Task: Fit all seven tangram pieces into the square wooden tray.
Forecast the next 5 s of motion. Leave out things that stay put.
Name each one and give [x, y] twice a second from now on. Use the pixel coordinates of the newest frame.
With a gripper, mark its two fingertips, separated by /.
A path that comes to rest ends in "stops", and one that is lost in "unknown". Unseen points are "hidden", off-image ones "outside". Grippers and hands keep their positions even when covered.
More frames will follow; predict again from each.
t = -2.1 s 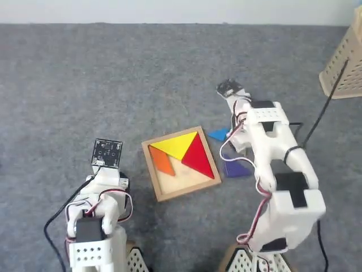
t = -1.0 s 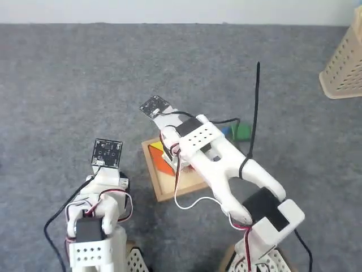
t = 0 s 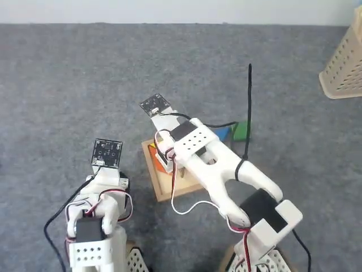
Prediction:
tan small triangle: [180, 169] [178, 169] [176, 169] [176, 169] [173, 166] [172, 164] stops
right gripper: [173, 168]/[182, 162] [176, 167]/[184, 162] [179, 167]/[186, 163] [178, 169]/[185, 164] [176, 172]/[182, 168] [179, 169]/[186, 164] [200, 160]/[207, 156] [220, 151]/[228, 148] [242, 147]/[252, 144] [245, 145]/[260, 140] [235, 139]/[254, 133]

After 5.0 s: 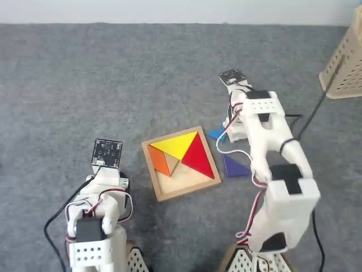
right gripper: [235, 139]/[254, 133] [236, 136]/[255, 131] [238, 137]/[257, 132] [239, 144]/[257, 138] [220, 146]/[239, 138] [216, 148]/[234, 140] [218, 146]/[234, 139] [200, 161]/[215, 151] [178, 182]/[190, 169] stops

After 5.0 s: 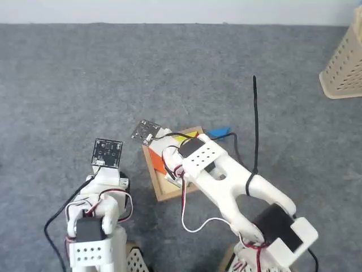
purple triangle: hidden hidden [234, 169] [234, 169] [236, 169] [239, 168] [241, 167] [244, 165] hidden hidden hidden
right gripper: [178, 182]/[190, 168] [179, 180]/[191, 166] [181, 178]/[194, 164] [212, 171]/[226, 159] [231, 170]/[247, 161] [233, 171]/[249, 162] [236, 169]/[252, 161] [238, 167]/[255, 160] [236, 170]/[253, 163] [231, 176]/[247, 167] [227, 171]/[244, 164]

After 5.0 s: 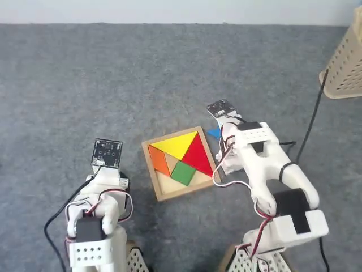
purple triangle: hidden hidden [237, 169] hidden hidden hidden hidden hidden hidden [182, 156] [179, 165]
right gripper: [227, 171]/[244, 164] [224, 167]/[242, 159] [225, 171]/[243, 161] [228, 180]/[246, 169] [231, 178]/[245, 169] [223, 174]/[235, 166] [192, 173]/[203, 164] [169, 170]/[180, 160] [180, 156]/[192, 148] [185, 151]/[195, 144] [180, 158]/[188, 153]

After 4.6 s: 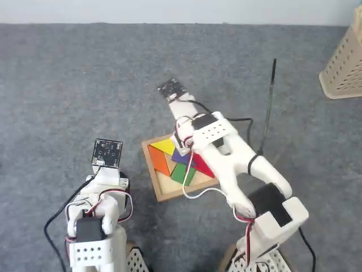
purple triangle: [183, 156] [179, 168] [176, 174] [170, 181] [167, 184] stops
right gripper: [184, 152]/[193, 146] [179, 160]/[187, 154] [184, 170]/[190, 165] [180, 181]/[186, 176] [176, 185]/[181, 179] [180, 187]/[186, 181] [182, 191]/[187, 185] [183, 194]/[189, 188] [187, 189]/[193, 183] [205, 154]/[213, 149] [215, 142]/[220, 133]

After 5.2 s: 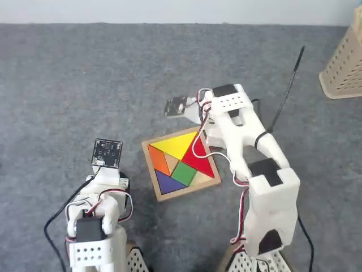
blue small triangle: hidden [217, 133] [221, 135] [221, 134] [220, 134] [220, 134] [220, 135] [220, 135] hidden [221, 151] [208, 166]
right gripper: [216, 143]/[219, 131] [220, 142]/[224, 128] [218, 141]/[228, 130] [215, 138]/[229, 133] [216, 130]/[230, 127] [218, 134]/[228, 125] [218, 138]/[224, 126] [220, 139]/[223, 126] [222, 140]/[228, 131] [217, 152]/[225, 145] [206, 170]/[212, 160]

